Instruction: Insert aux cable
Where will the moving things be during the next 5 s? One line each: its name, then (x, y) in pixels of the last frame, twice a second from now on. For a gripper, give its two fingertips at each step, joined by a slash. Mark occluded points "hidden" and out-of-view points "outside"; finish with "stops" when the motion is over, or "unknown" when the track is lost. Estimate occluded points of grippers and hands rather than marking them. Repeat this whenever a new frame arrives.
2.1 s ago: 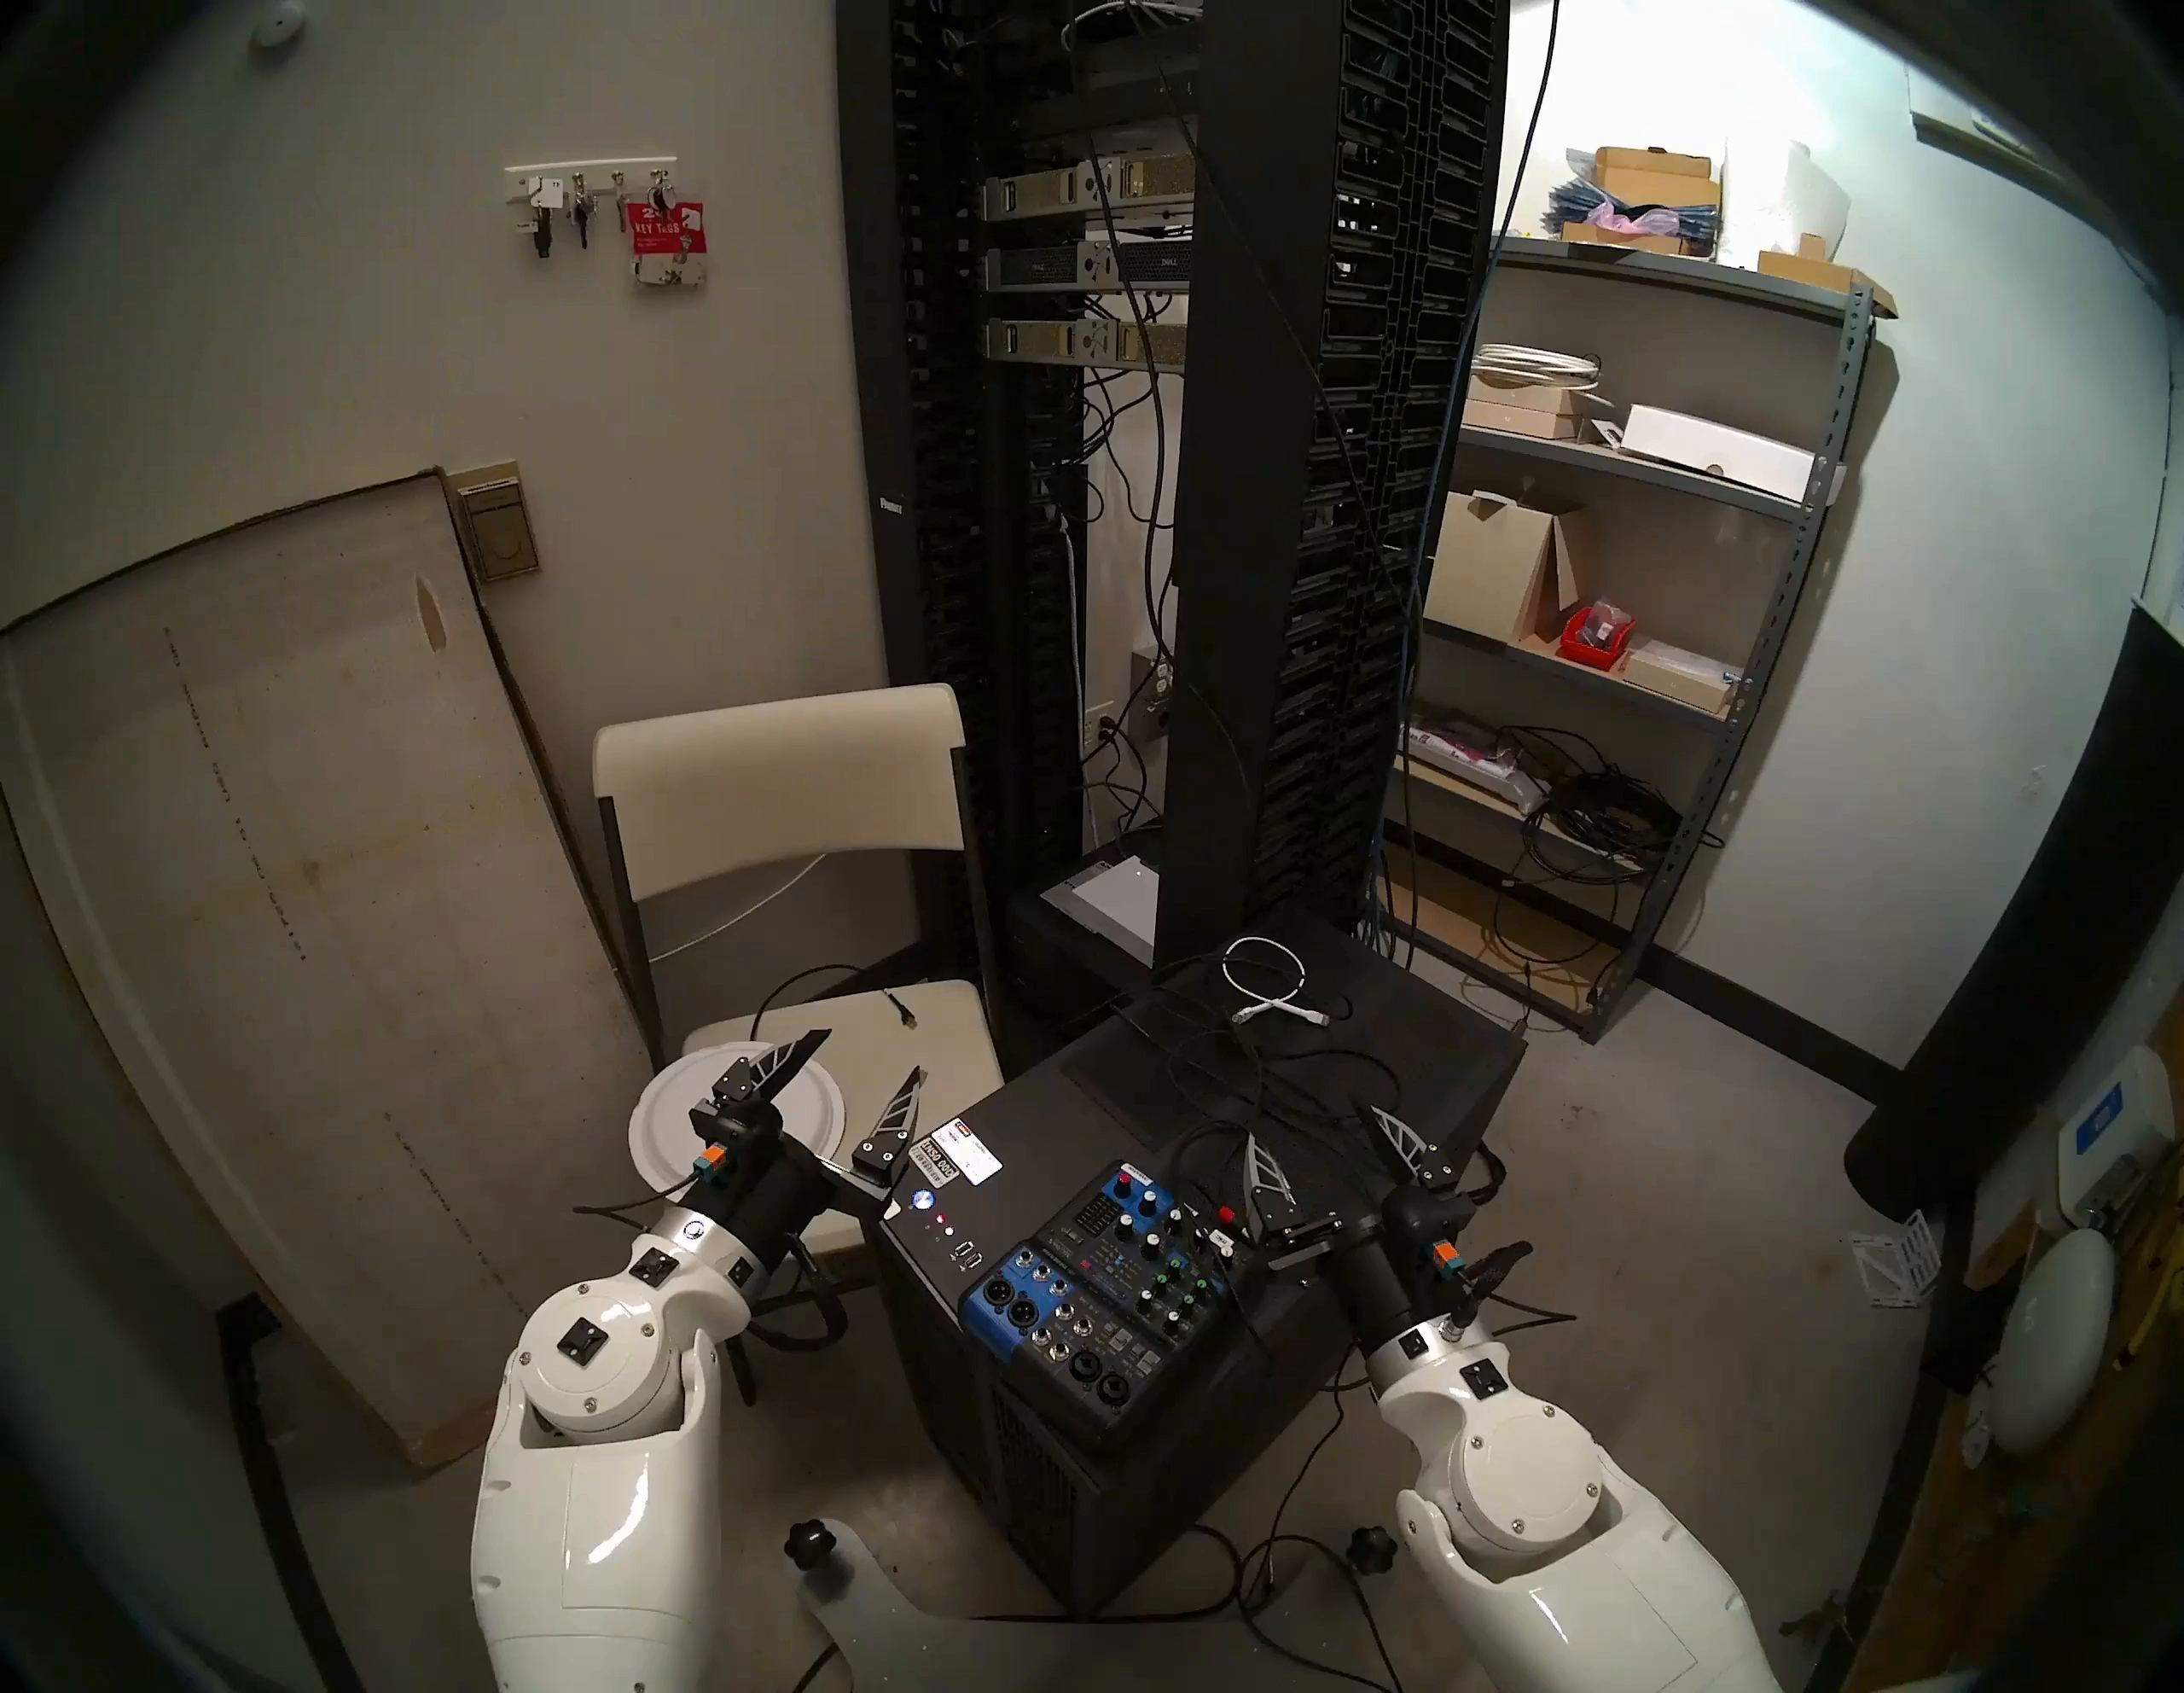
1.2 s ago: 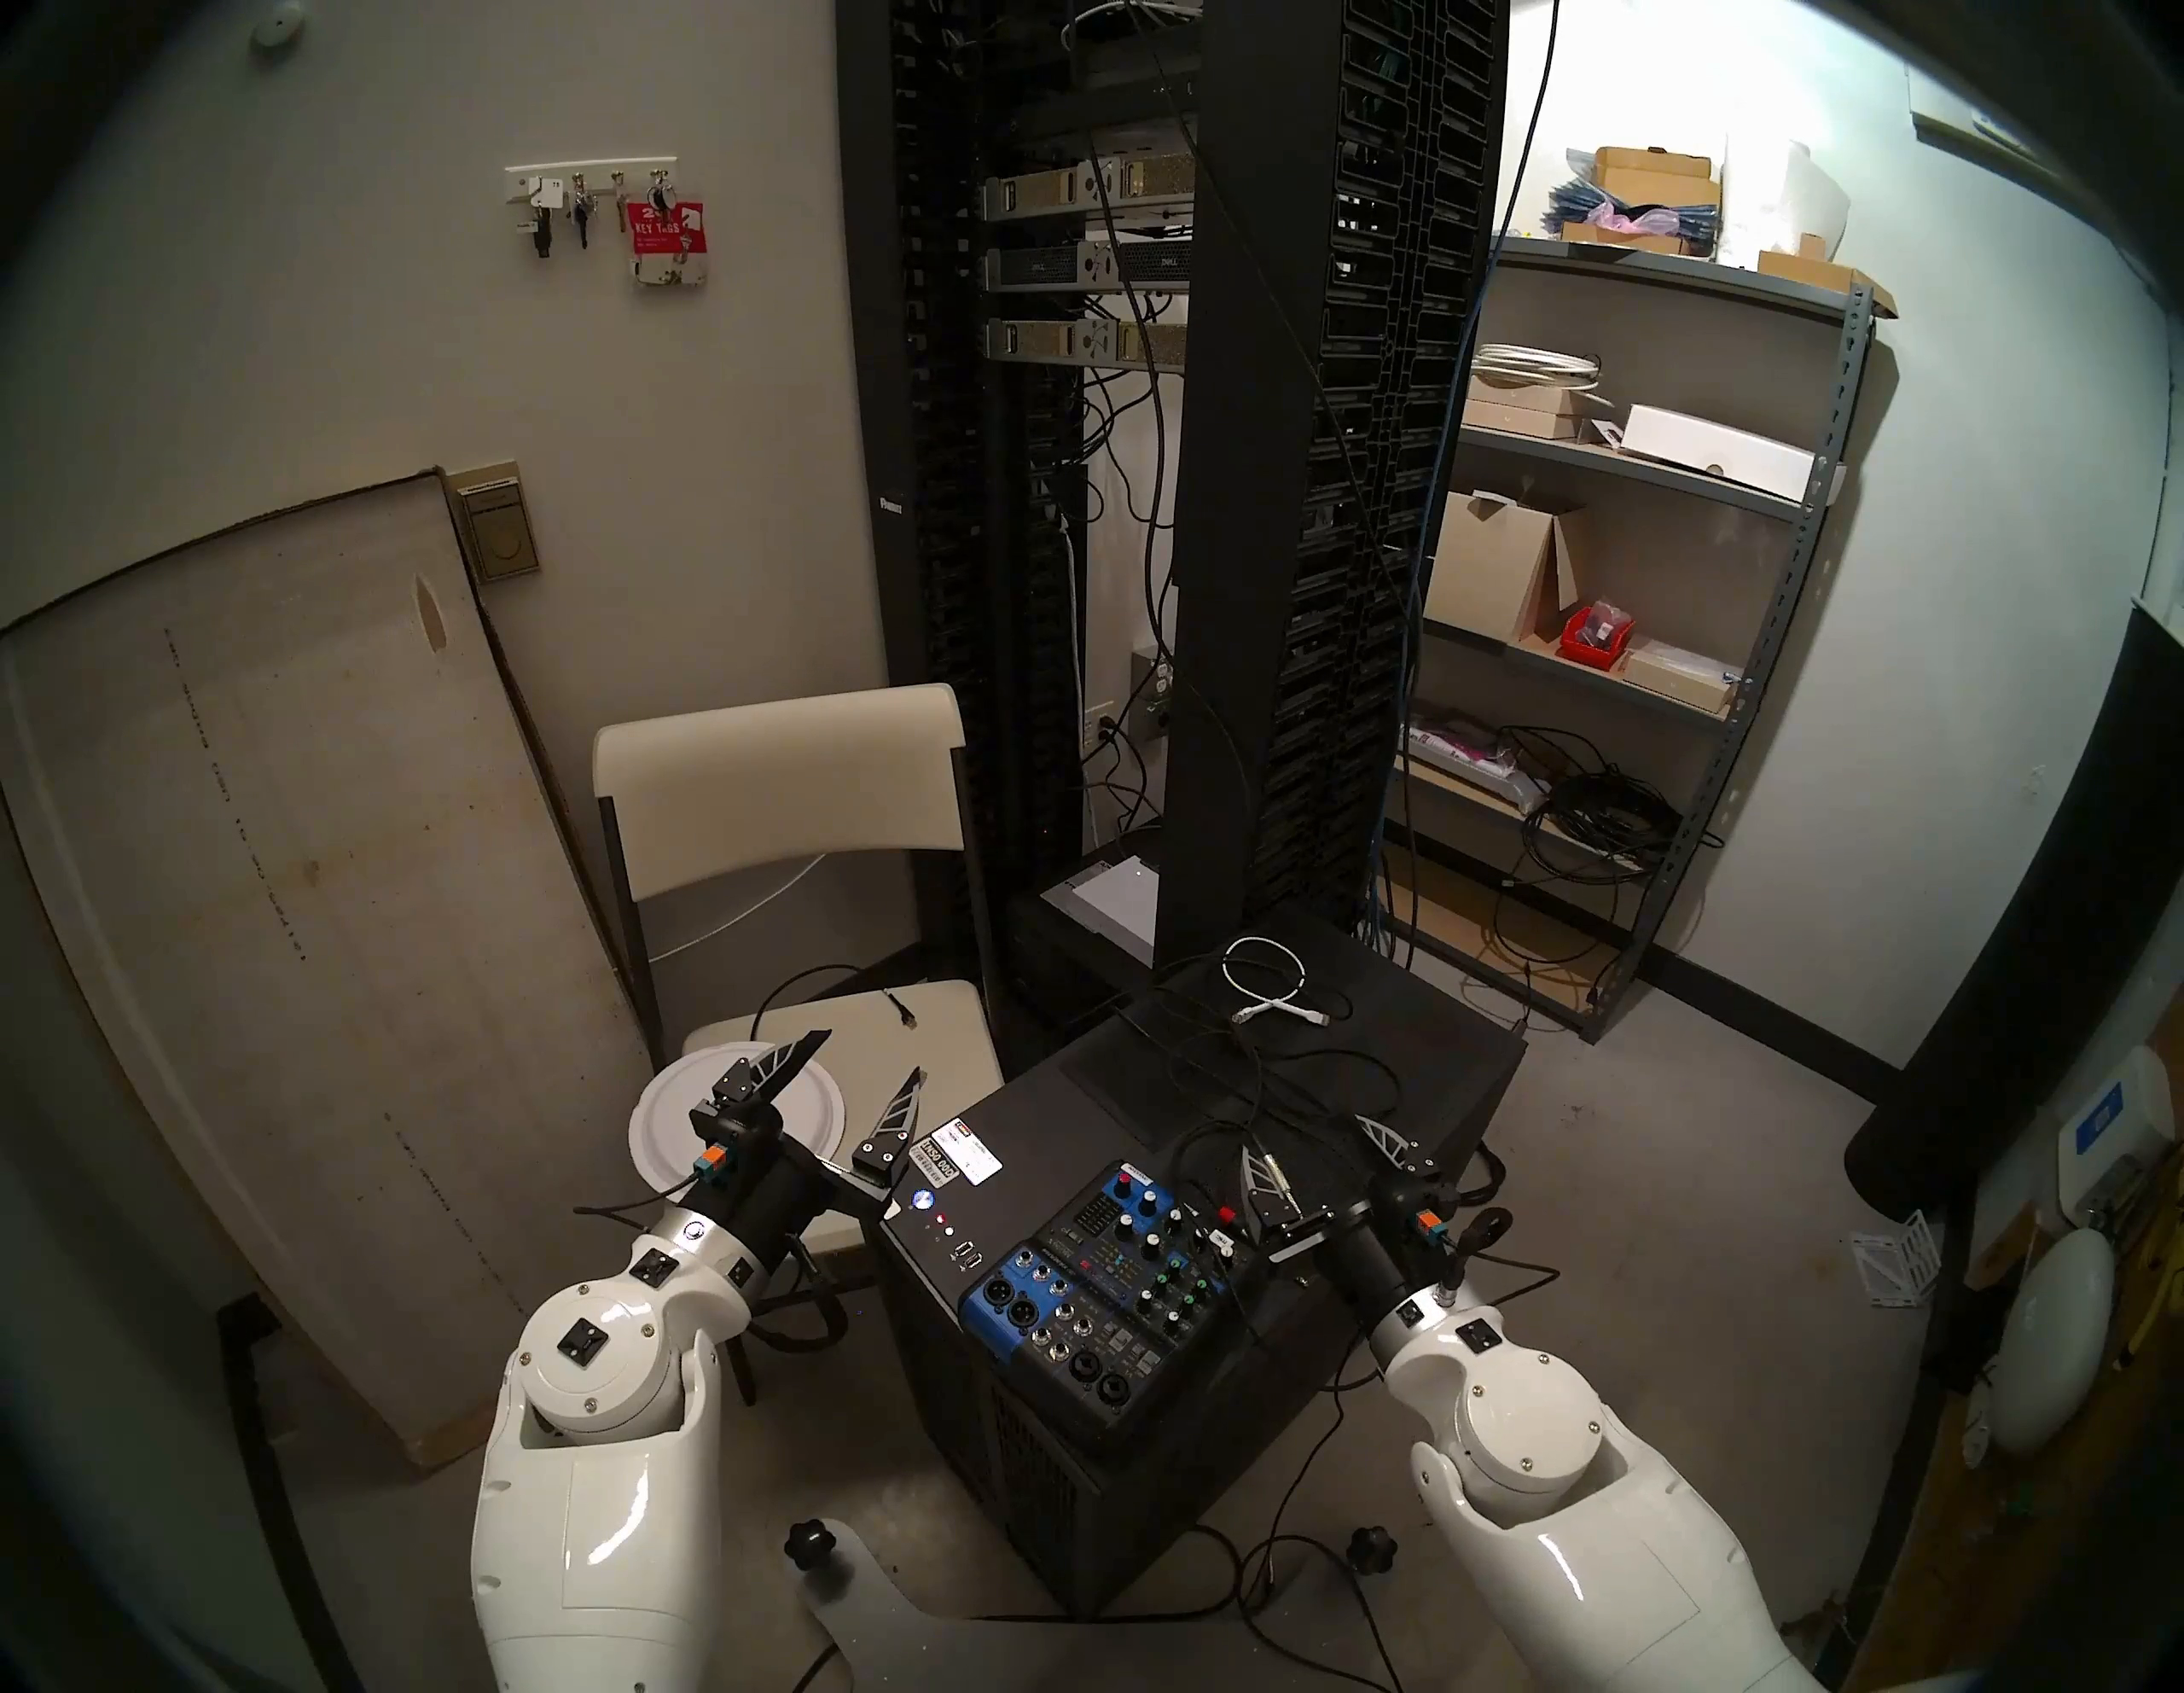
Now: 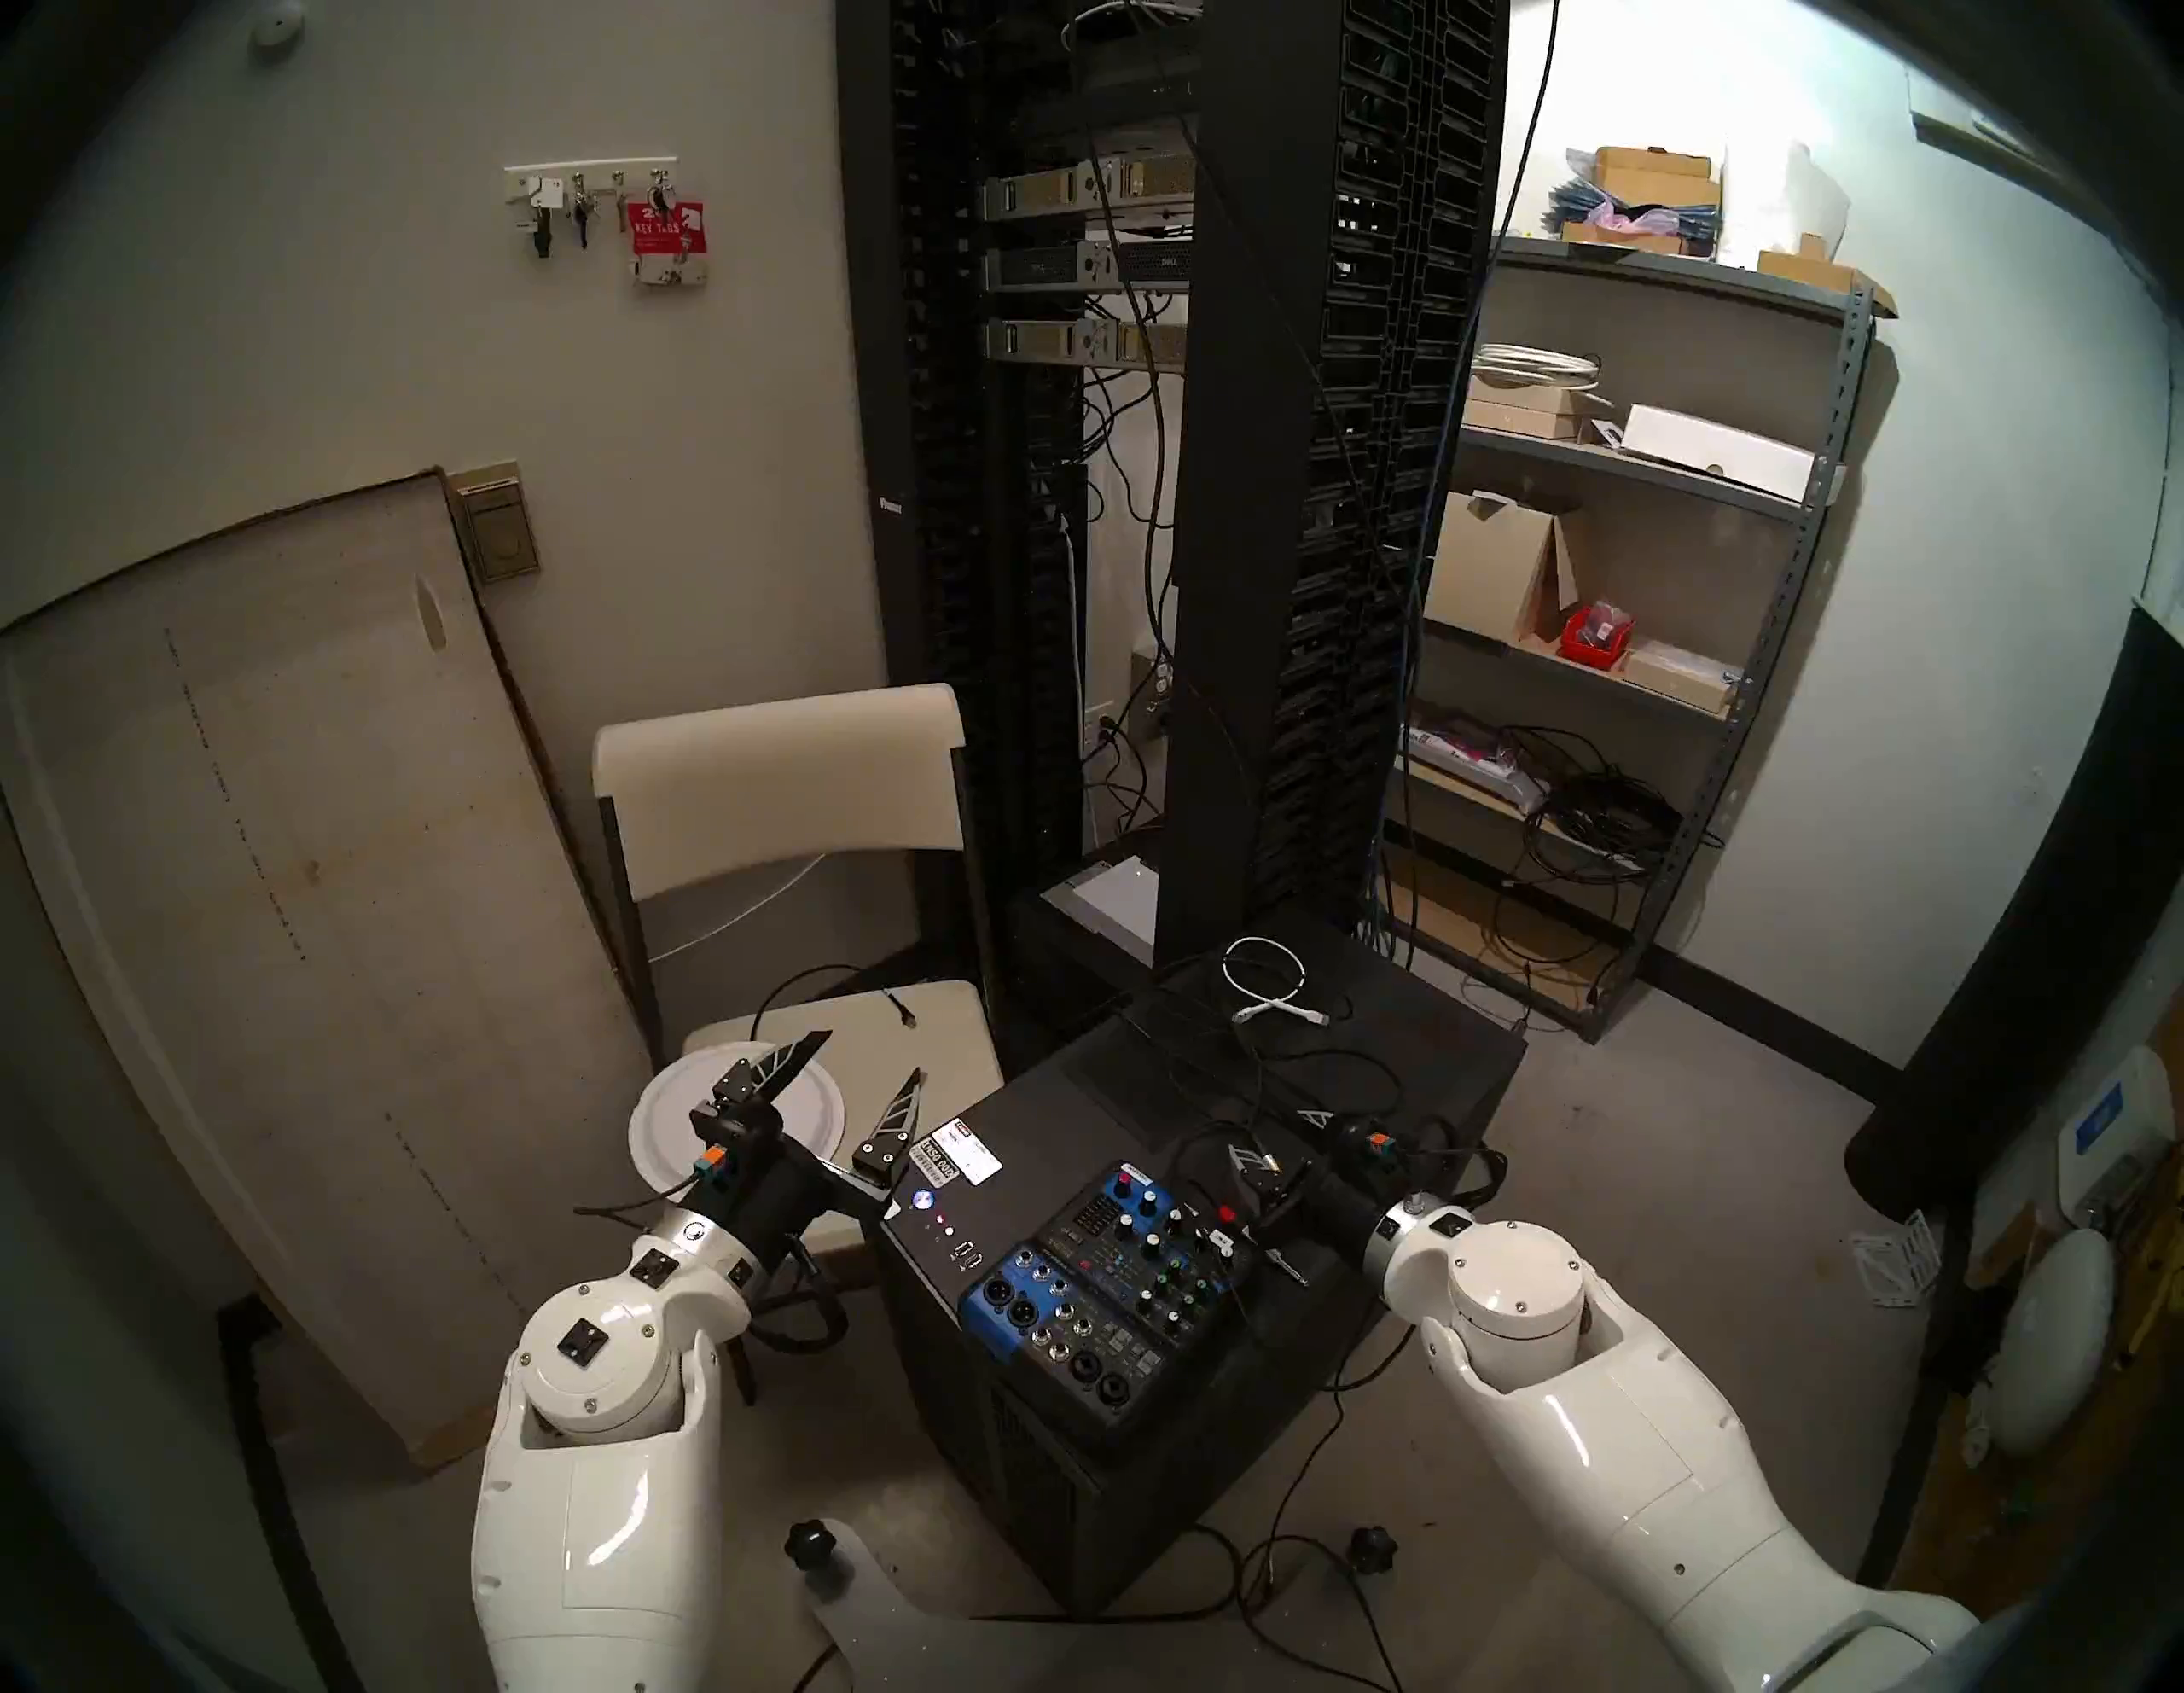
robot's left gripper: (827, 1031)/(915, 1068) (827, 1031)/(915, 1068) (827, 1031)/(915, 1068) (827, 1031)/(915, 1068) (827, 1031)/(915, 1068) (827, 1031)/(915, 1068) (843, 1041)/(927, 1076) (881, 1015)/(955, 1048) (980, 1033)/(1044, 1065) (1044, 1054)/(1098, 1078) (1076, 1090)/(1123, 1106)
robot's right gripper: (1280, 1112)/(1225, 1140) (1299, 1133)/(1246, 1159) (1290, 1142)/(1247, 1164) (1287, 1154)/(1250, 1174) (1281, 1162)/(1254, 1177) (1281, 1154)/(1259, 1166) (1269, 1134)/(1264, 1137) (1254, 1107)/(1248, 1109) (1218, 1126)/(1212, 1128) (1188, 1157)/(1182, 1160) (1192, 1142)/(1186, 1145)

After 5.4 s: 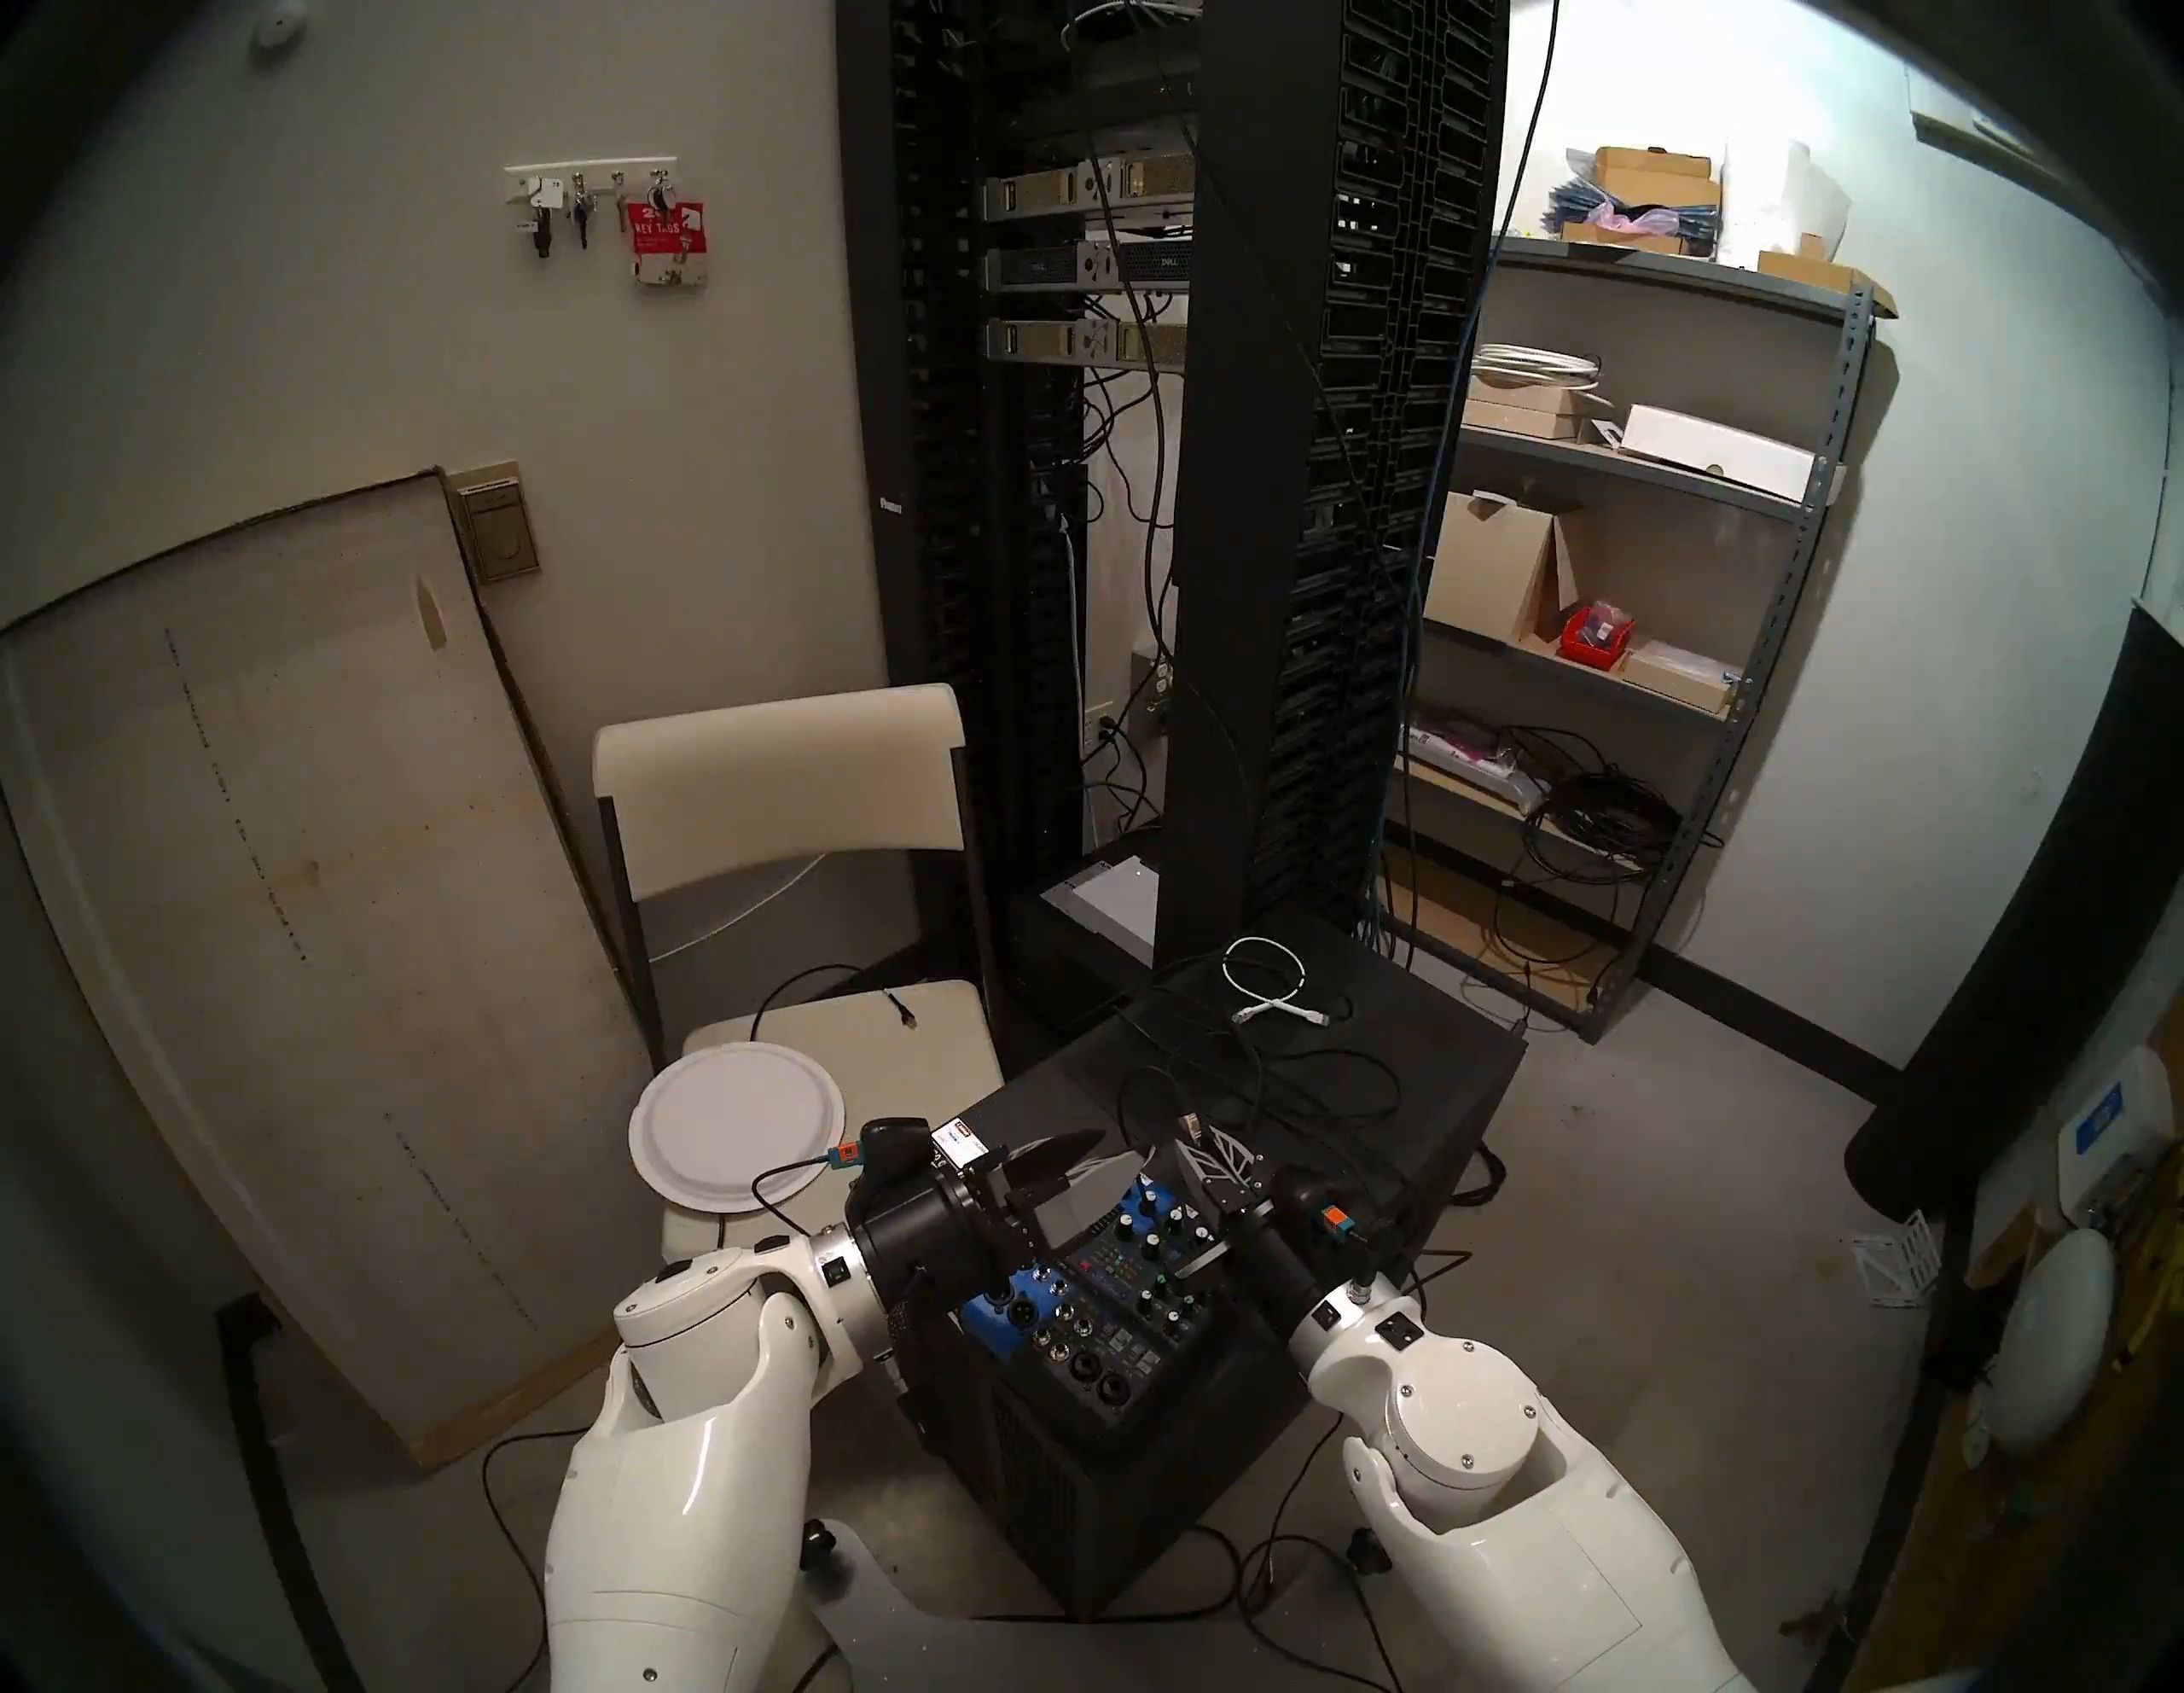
black aux cable: (1194, 1174) (1188, 1178) (1184, 1182) (1184, 1183) (1184, 1184) (1184, 1184) (1181, 1182) (1178, 1181) (1185, 1189) (1186, 1206) (1183, 1224)
robot's left gripper: (1100, 1130)/(1144, 1143) (1095, 1133)/(1142, 1137) (1102, 1107)/(1150, 1108) (1112, 1099)/(1159, 1099) (1116, 1100)/(1161, 1099) (1137, 1096)/(1151, 1096) (1129, 1093)/(1133, 1093) (1111, 1084)/(1114, 1085) (1130, 1122)/(1134, 1126) (1121, 1165)/(1125, 1171) (1117, 1209)/(1121, 1216)
robot's right gripper: (1185, 1127)/(1179, 1129) (1162, 1122)/(1157, 1124) (1146, 1155)/(1140, 1158) (1140, 1154)/(1135, 1157) (1133, 1160)/(1128, 1163) (1135, 1164)/(1130, 1167) (1122, 1170)/(1116, 1173) (1192, 1158)/(1107, 1208) (1239, 1134)/(1177, 1166) (1245, 1116)/(1187, 1143) (1243, 1111)/(1189, 1136)

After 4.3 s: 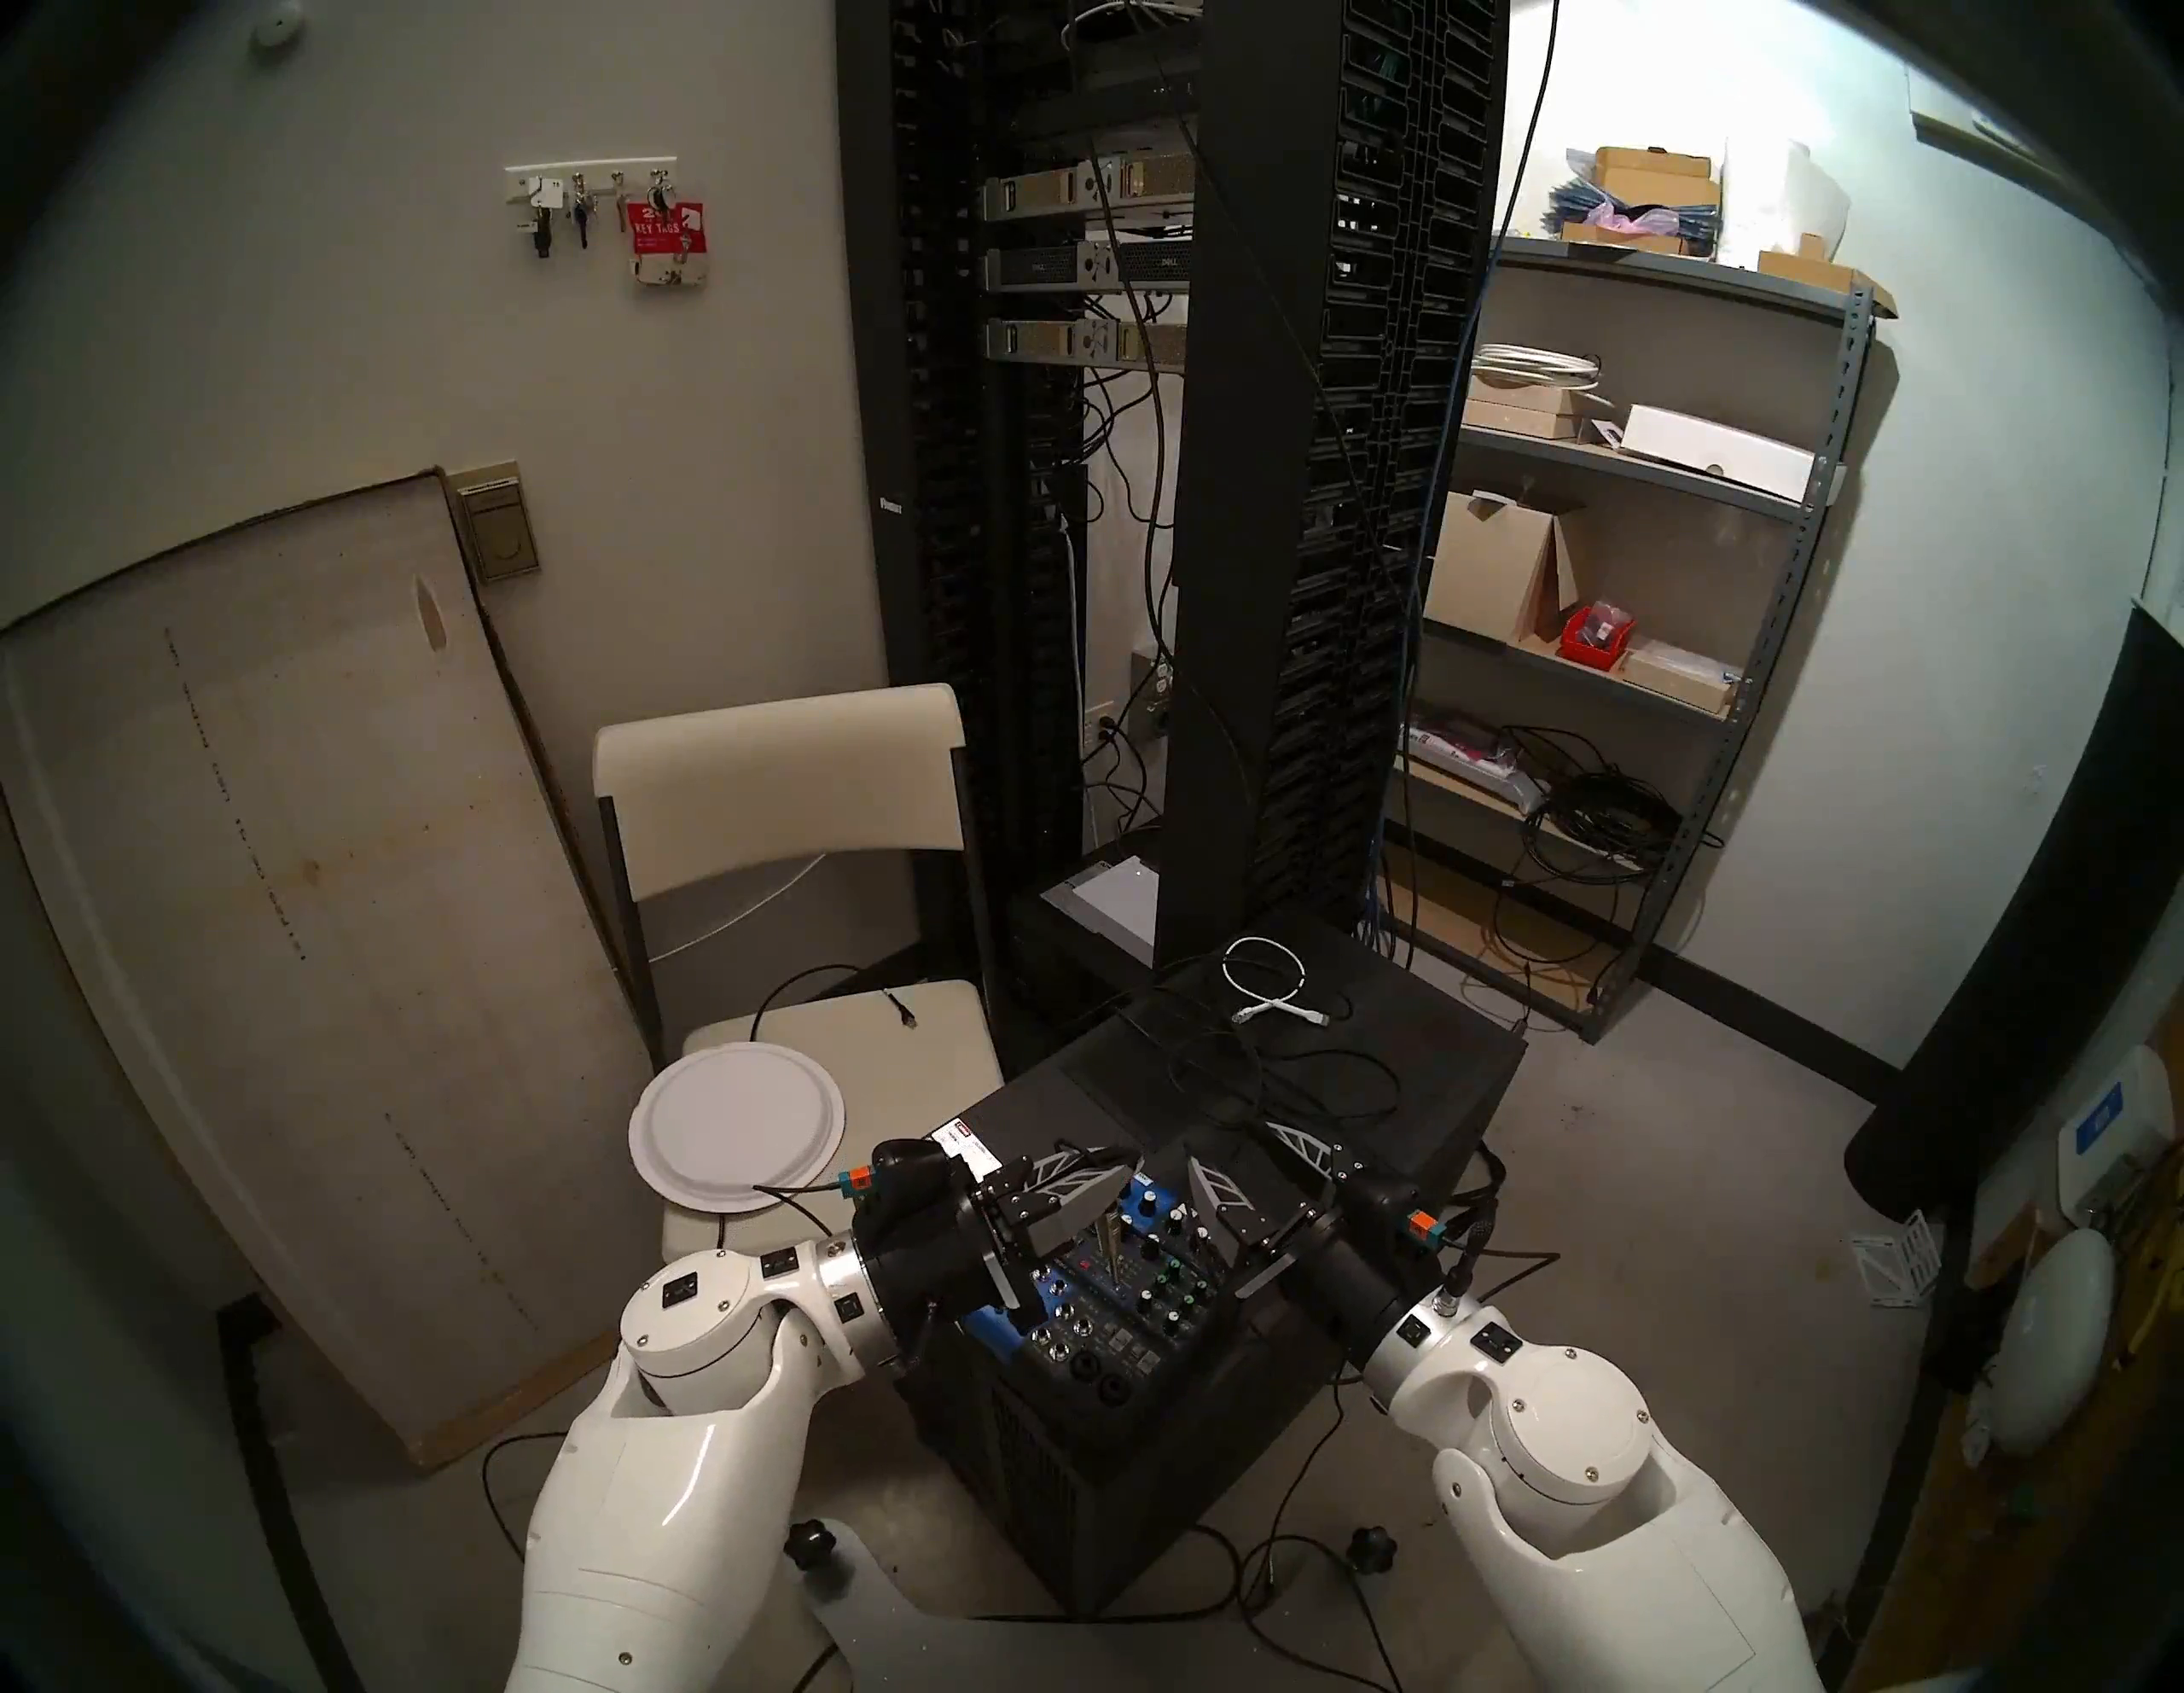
black aux cable: (1187, 1198) (1184, 1219) (1181, 1232) (1176, 1241) (1173, 1247) (1172, 1251) (1171, 1255) (1169, 1258) (1165, 1260) stops
robot's left gripper: (1129, 1148)/(1133, 1152) (1114, 1191)/(1118, 1198) (1111, 1224)/(1115, 1231) (1097, 1244)/(1101, 1251) (1121, 1257)/(1124, 1265) (1126, 1260)/(1130, 1267) (1126, 1259)/(1130, 1266) (1124, 1260)/(1127, 1267) (1123, 1269)/(1126, 1276) (1124, 1285)/(1127, 1292) (1124, 1295)/(1127, 1303)

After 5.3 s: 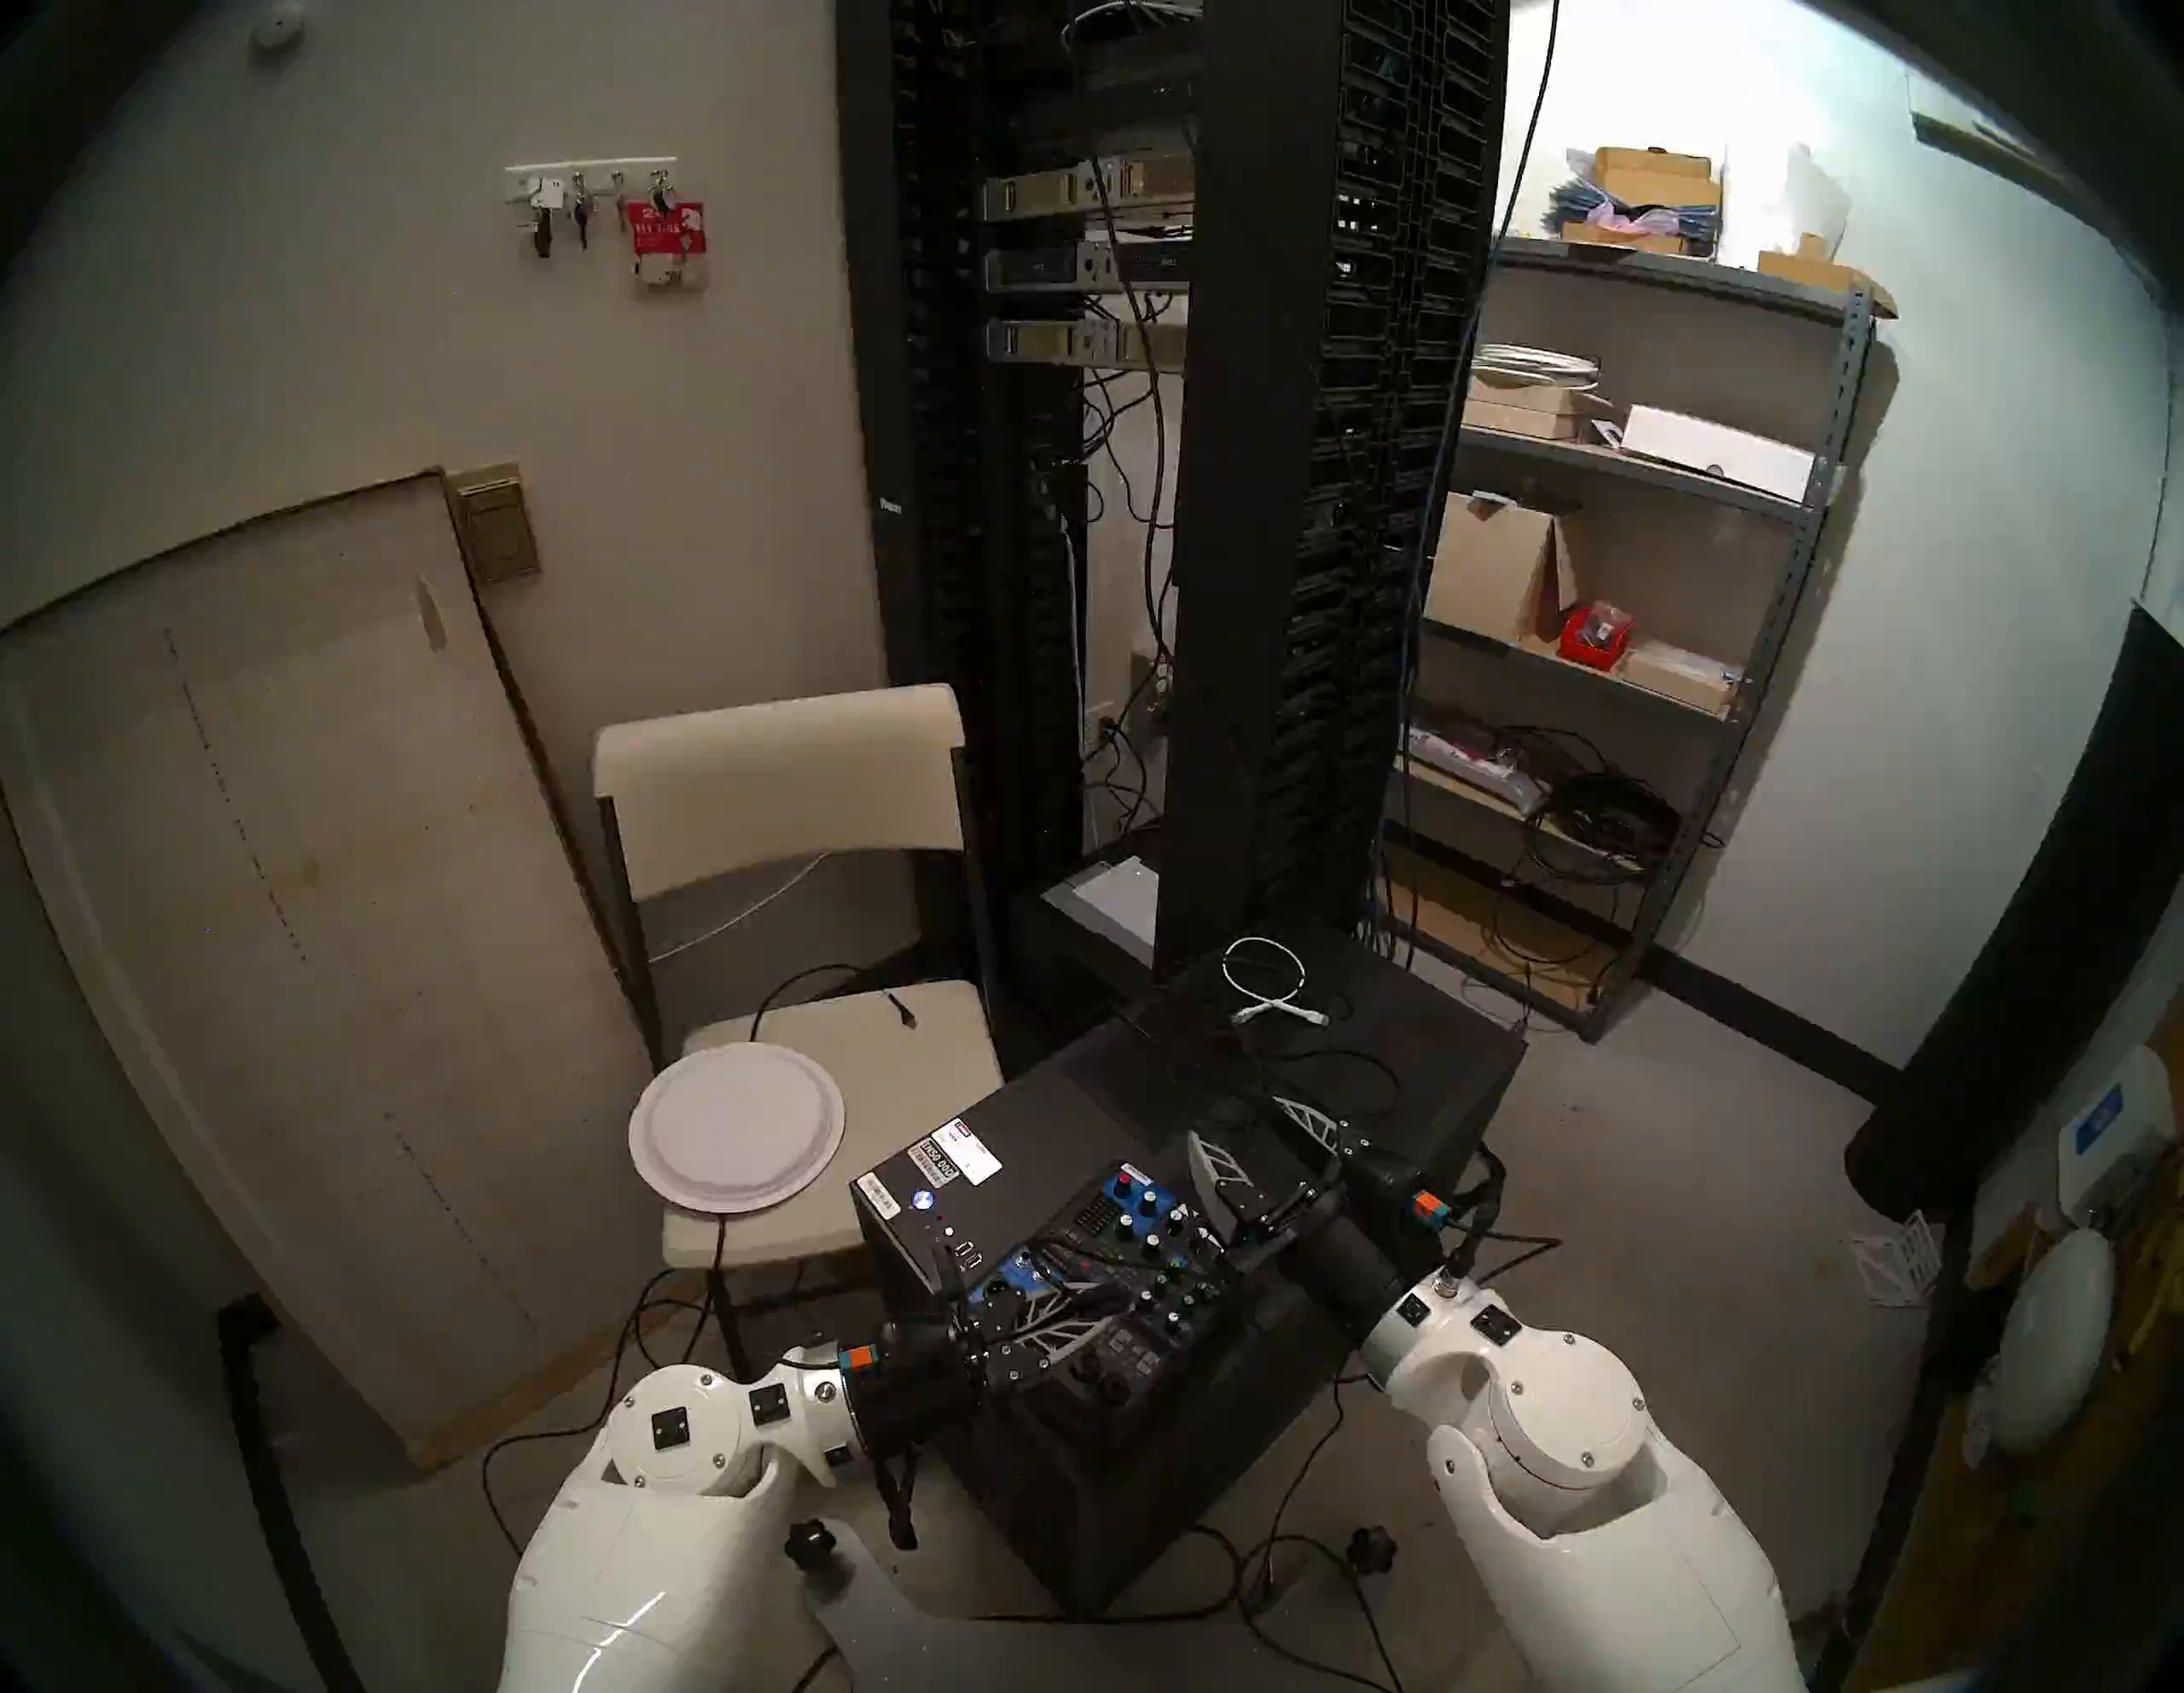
robot's left gripper: (1120, 1291)/(1123, 1298) (1126, 1302)/(1129, 1310) (1124, 1311)/(1127, 1318) (1124, 1310)/(1127, 1318) (1119, 1308)/(1122, 1315) (1096, 1323)/(1111, 1359) (1079, 1301)/(1114, 1379) (1048, 1288)/(1089, 1373) (985, 1271)/(1028, 1360) (927, 1199)/(977, 1277) (896, 1097)/(955, 1163)
robot's right gripper: (1248, 1094)/(1186, 1121) (1251, 1092)/(1187, 1119) (1256, 1090)/(1191, 1119) (1257, 1091)/(1189, 1121) (1257, 1091)/(1184, 1123) (1260, 1090)/(1176, 1127) (1257, 1090)/(1174, 1128) (1253, 1092)/(1169, 1130) (1246, 1092)/(1162, 1130) (1248, 1086)/(1163, 1124) (1286, 1070)/(1201, 1101)

